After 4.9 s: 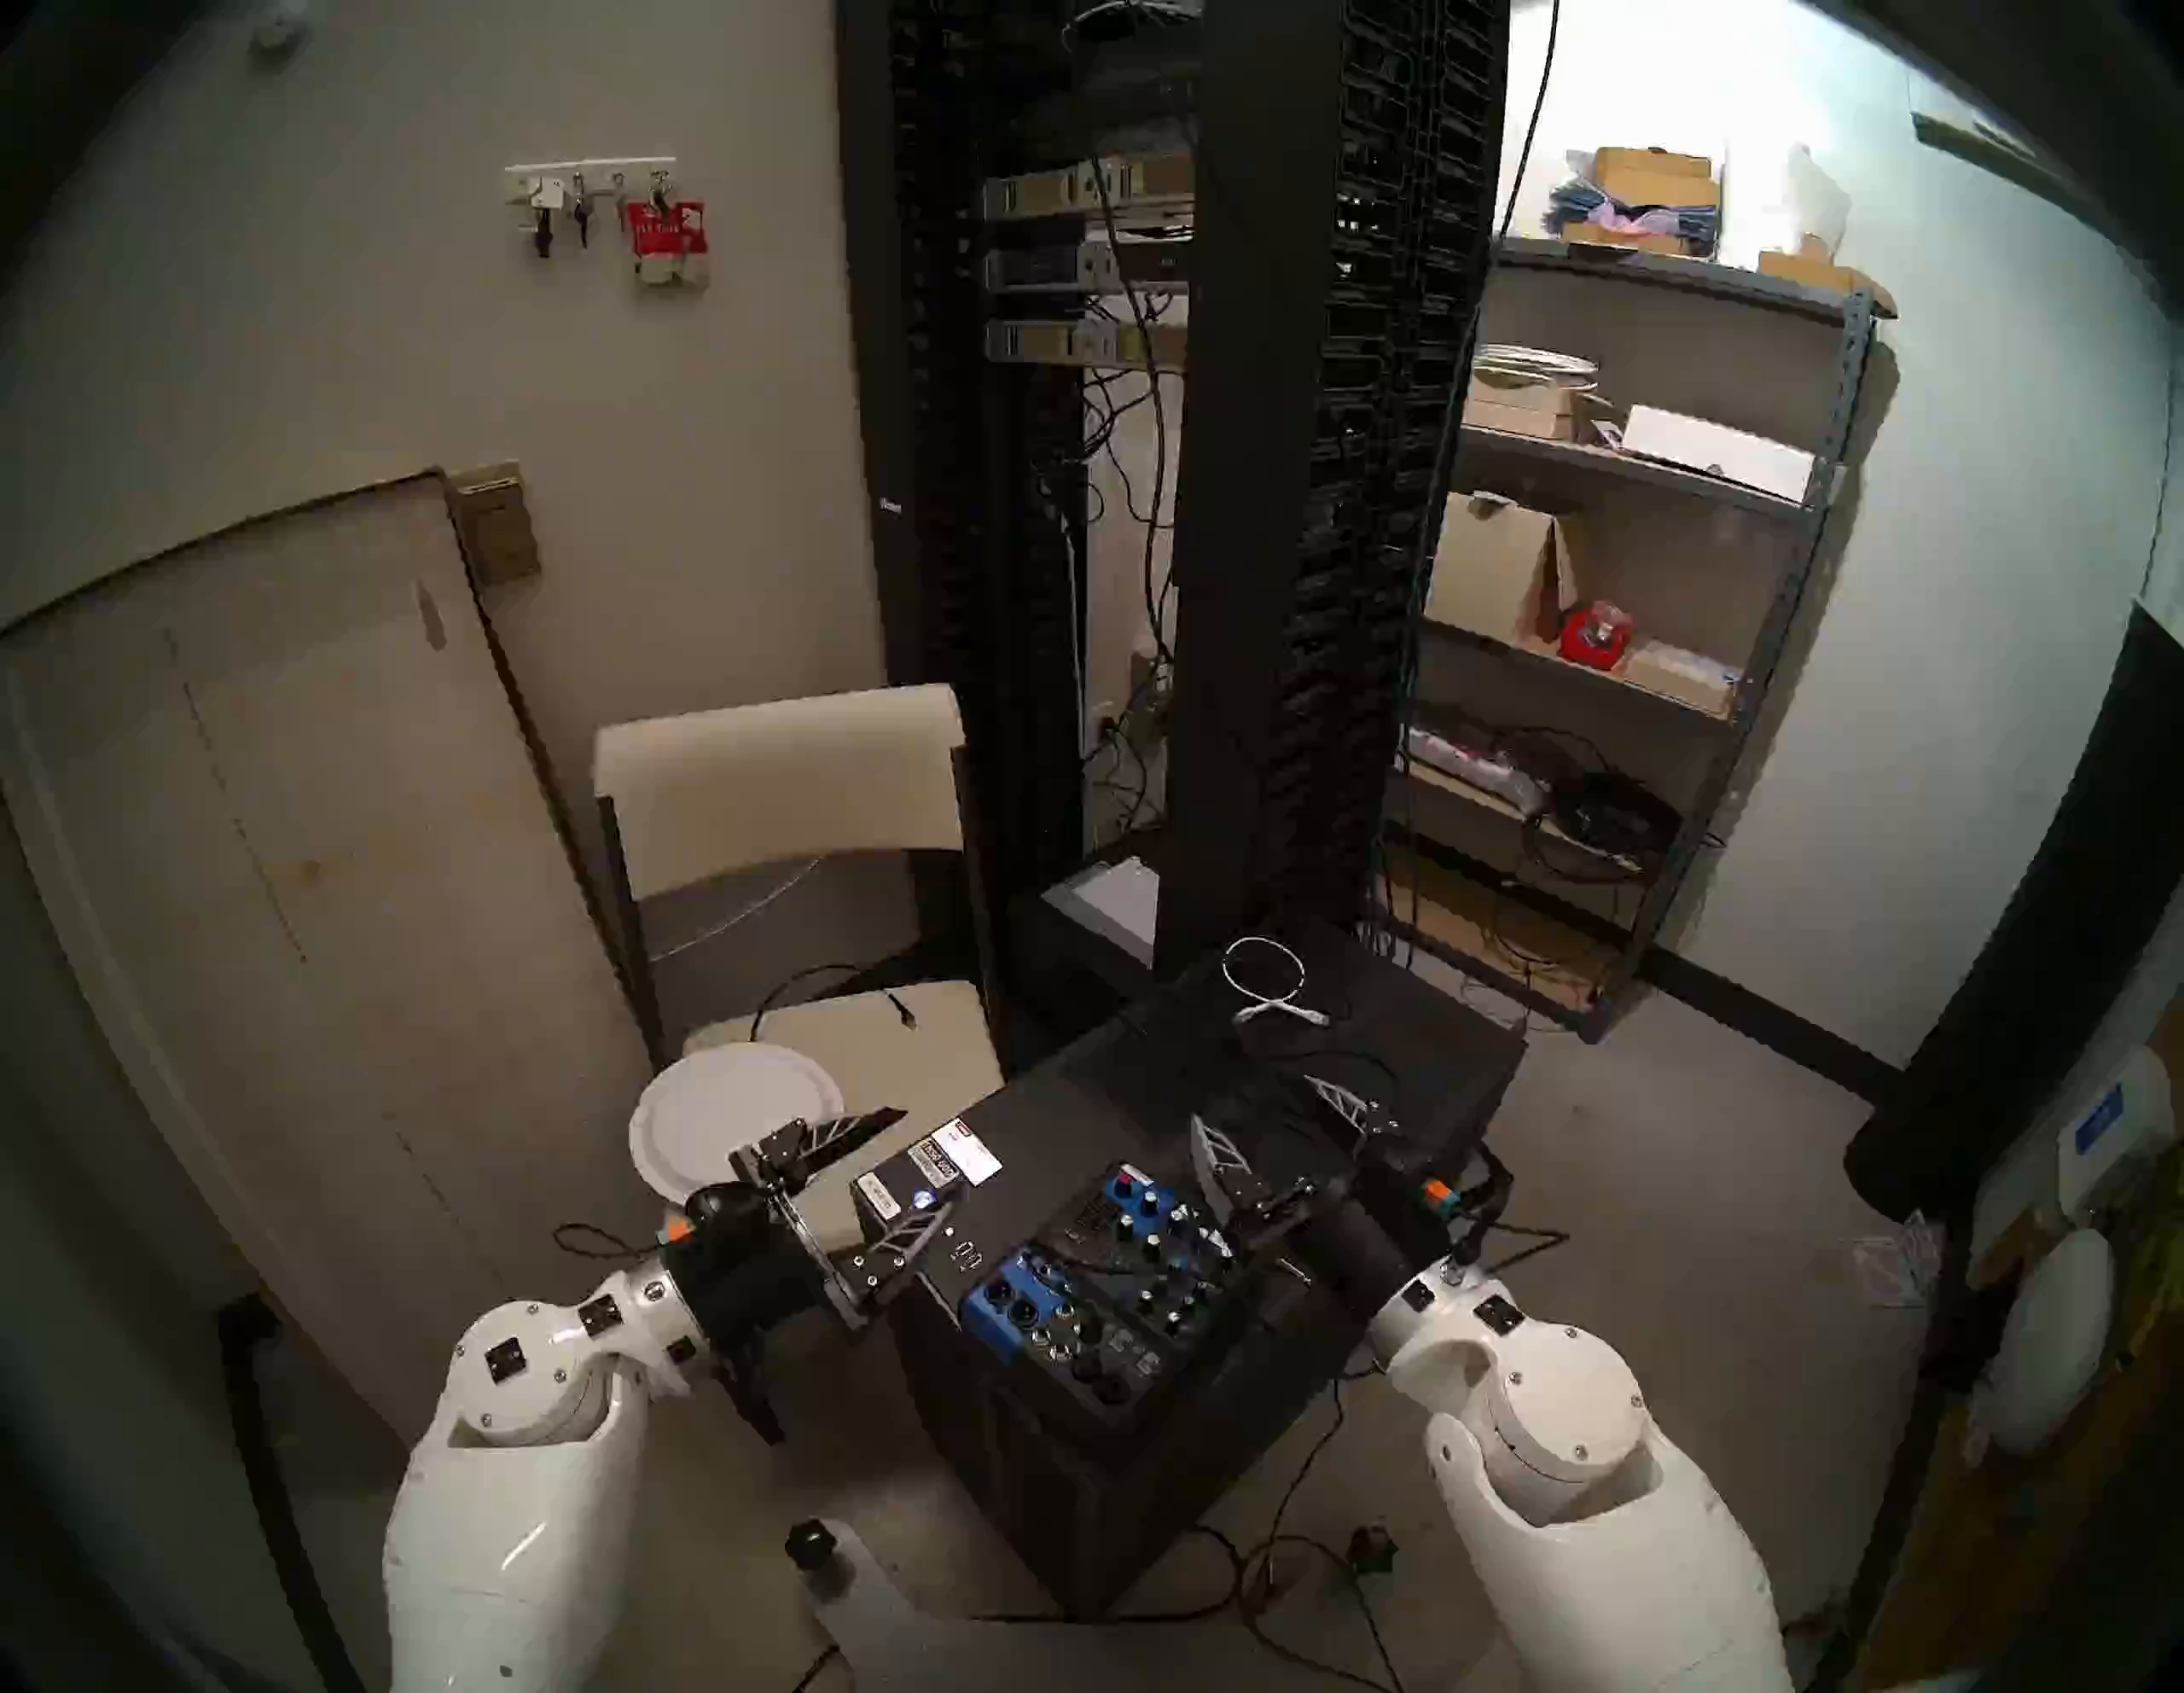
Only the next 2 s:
robot's left gripper: (902, 1113)/(960, 1182) (891, 1051)/(952, 1113) (895, 1005)/(960, 1064) (895, 969)/(962, 1023) (894, 962)/(962, 1014)
robot's right gripper: (1277, 1073)/(1192, 1106) (1319, 1058)/(1232, 1085) (1360, 1053)/(1274, 1074) (1379, 1048)/(1293, 1067) (1380, 1047)/(1295, 1066)

